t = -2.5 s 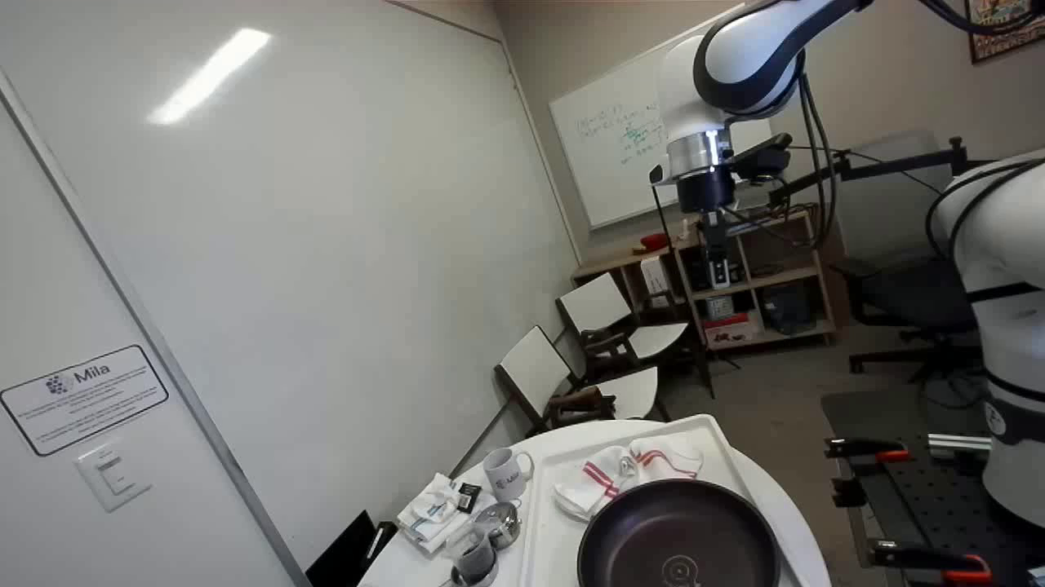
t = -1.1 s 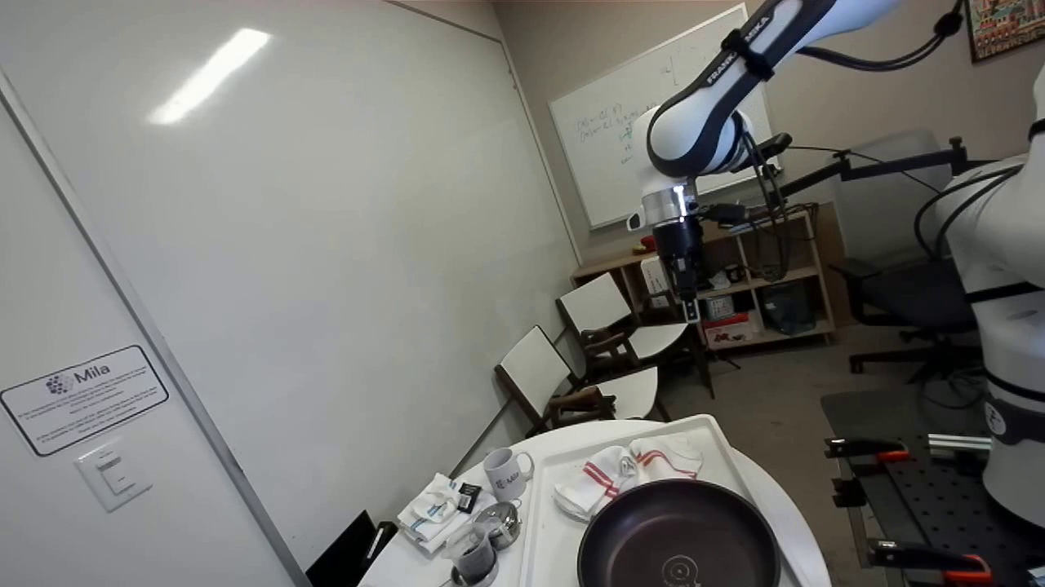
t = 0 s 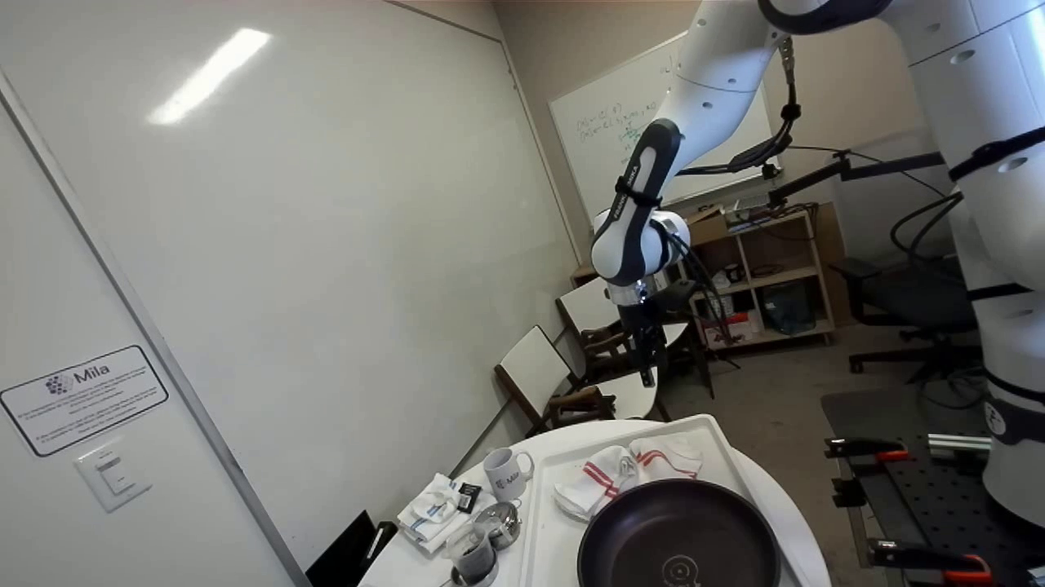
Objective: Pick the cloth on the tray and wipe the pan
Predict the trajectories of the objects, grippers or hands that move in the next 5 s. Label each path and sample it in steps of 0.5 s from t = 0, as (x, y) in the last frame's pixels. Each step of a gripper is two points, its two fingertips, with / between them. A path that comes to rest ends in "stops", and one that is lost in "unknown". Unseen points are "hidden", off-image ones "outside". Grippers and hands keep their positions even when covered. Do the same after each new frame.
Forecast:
gripper: (663, 367)/(651, 385) (667, 383)/(642, 402) (666, 398)/(634, 414) (657, 398)/(623, 412) (662, 408)/(627, 423) (667, 424)/(632, 440) (677, 440)/(643, 457) (679, 452)/(650, 466) (667, 460)/(658, 464) (661, 450)/(654, 453) (661, 418)/(655, 421)

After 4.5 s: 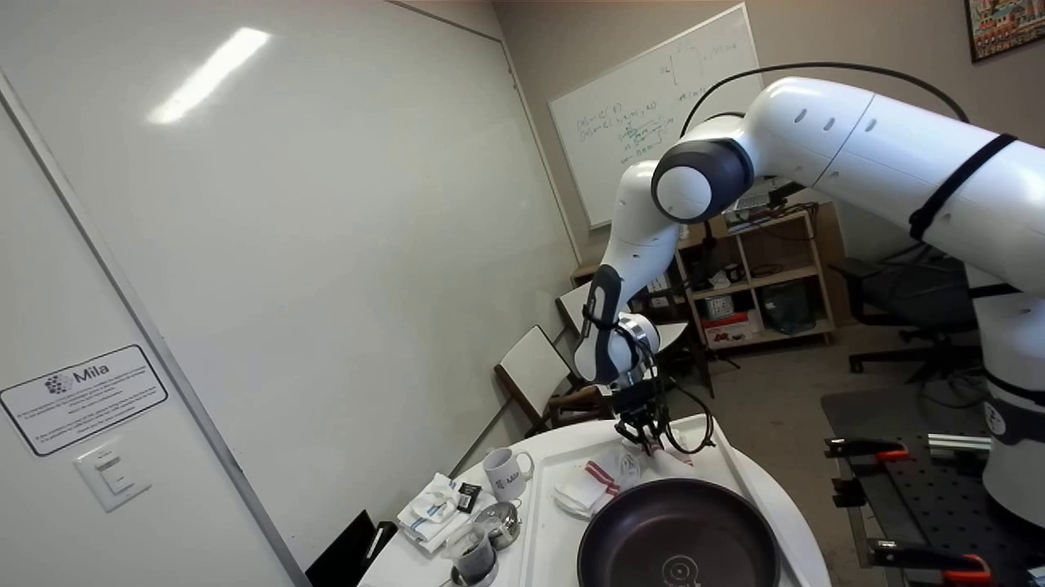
white cloth with red stripes: (661, 455) (655, 444) (648, 433) (642, 425) (640, 466) (662, 495) (666, 502) (666, 518) (662, 549) (655, 566) (650, 567)
gripper: (661, 452)/(654, 455) (661, 419)/(655, 423) (651, 406)/(647, 411) (627, 405)/(625, 412) (623, 445)/(623, 452) (641, 479)/(643, 486) (648, 483)/(651, 491) (648, 492)/(651, 499) (642, 533)/(644, 540) (639, 561)/(641, 569) (627, 569)/(628, 576)

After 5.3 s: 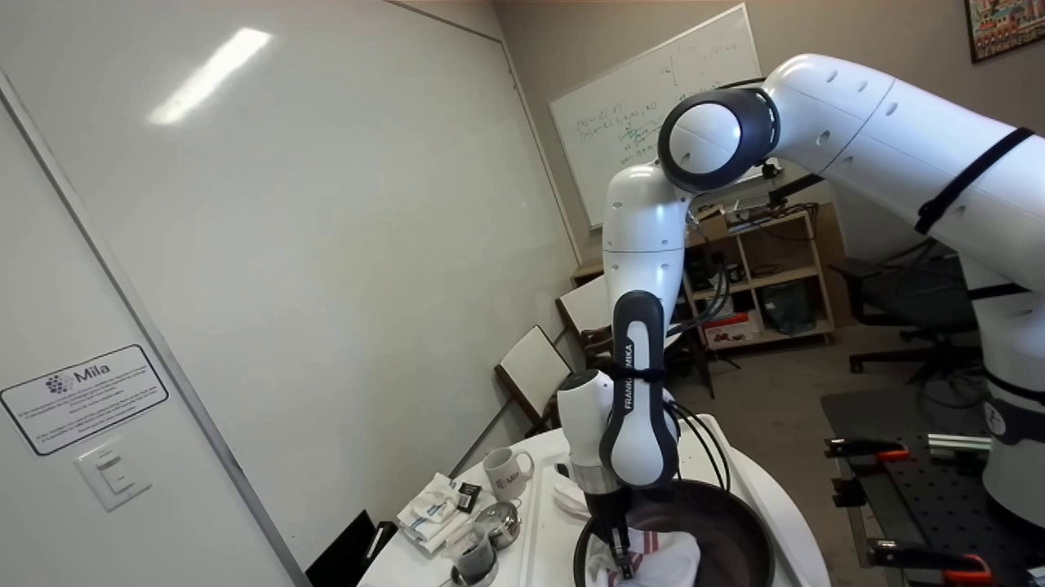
white cloth with red stripes: (647, 567) (650, 562) (673, 549) (700, 564) (711, 580) (710, 578) (704, 563) (702, 546) (687, 559) (672, 576) (663, 579)
gripper: (625, 569)/(627, 576) (630, 558)/(631, 565) (656, 540)/(658, 548) (681, 568)/(685, 576) outside outside (687, 570)/(691, 578) (686, 544)/(690, 552) (671, 564)/(675, 573) outside outside

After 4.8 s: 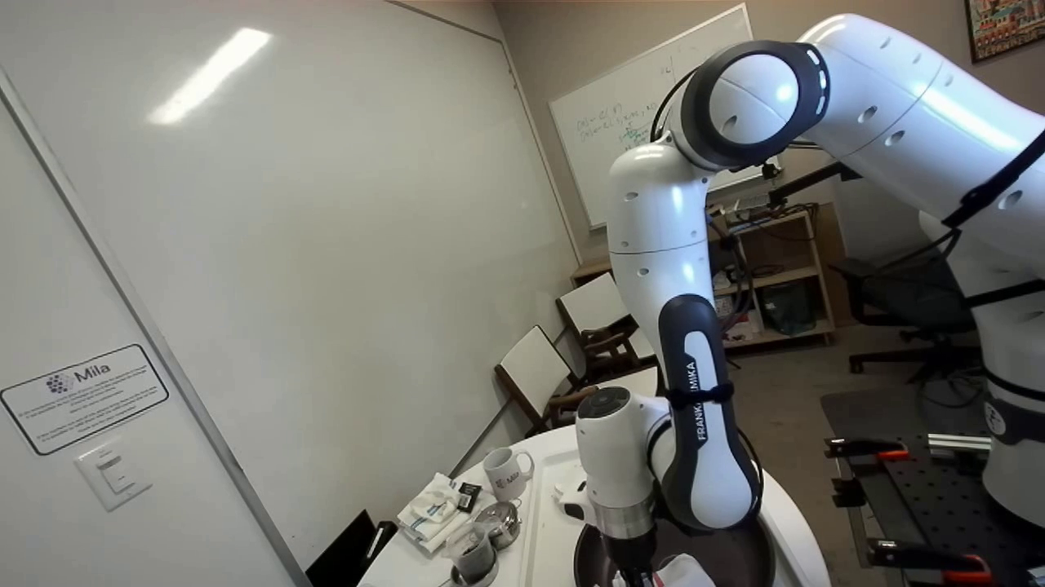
white cloth with red stripes: (663, 585) (663, 570) (664, 548) (660, 551) (650, 567) (653, 585) (681, 584) (678, 563) (675, 543) (673, 521) (671, 480)
gripper: outside (645, 577)/(649, 585) (646, 533)/(648, 541) (646, 542)/(649, 551) (631, 571)/(634, 580) outside outside (661, 569)/(664, 578) (662, 542)/(665, 550) (653, 510)/(655, 518) (660, 467)/(660, 475)

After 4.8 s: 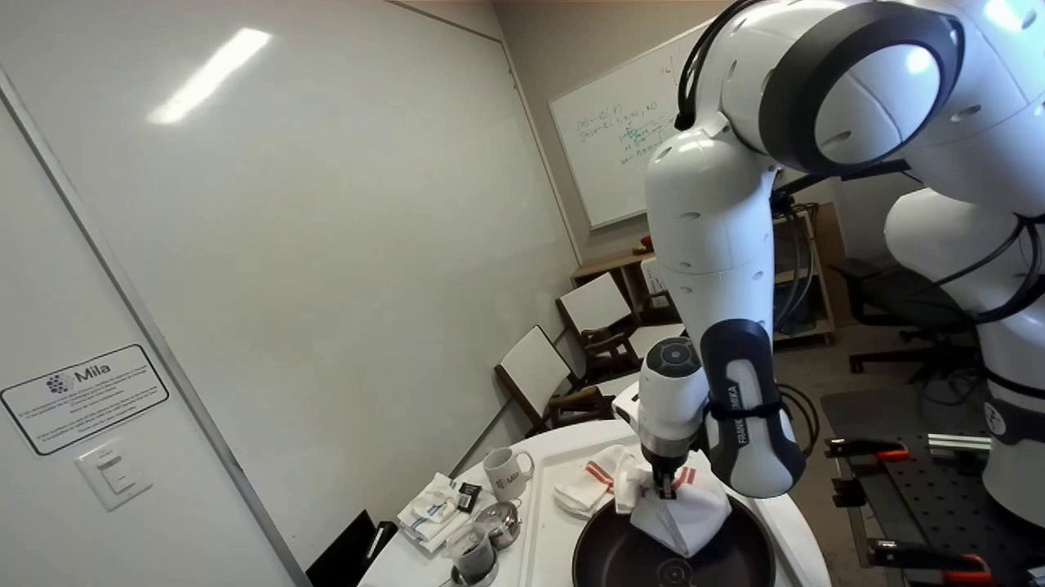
white cloth with red stripes: (674, 499) (666, 453) (659, 425) (661, 409) (696, 413) (721, 423) (707, 447) (695, 447) (682, 446) stops
gripper: (656, 486)/(657, 494) (652, 434)/(650, 441) (649, 406)/(646, 412) (648, 387)/(644, 391) (686, 394)/(683, 397) (707, 403)/(705, 406) (684, 427)/(682, 431) (669, 428)/(667, 432) (667, 428)/(664, 432) (663, 429)/(659, 433) (668, 438)/(664, 442)

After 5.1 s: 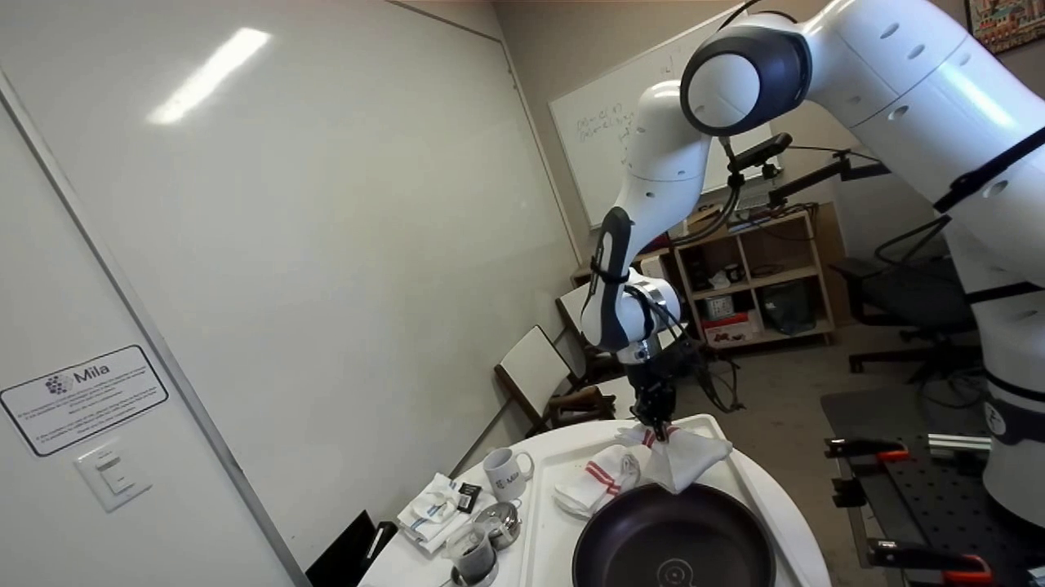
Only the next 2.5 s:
gripper: (669, 437)/(665, 441) (671, 439)/(667, 443) (677, 449)/(672, 453) (678, 450)/(669, 459) (663, 452)/(643, 473) (676, 426)/(653, 449)

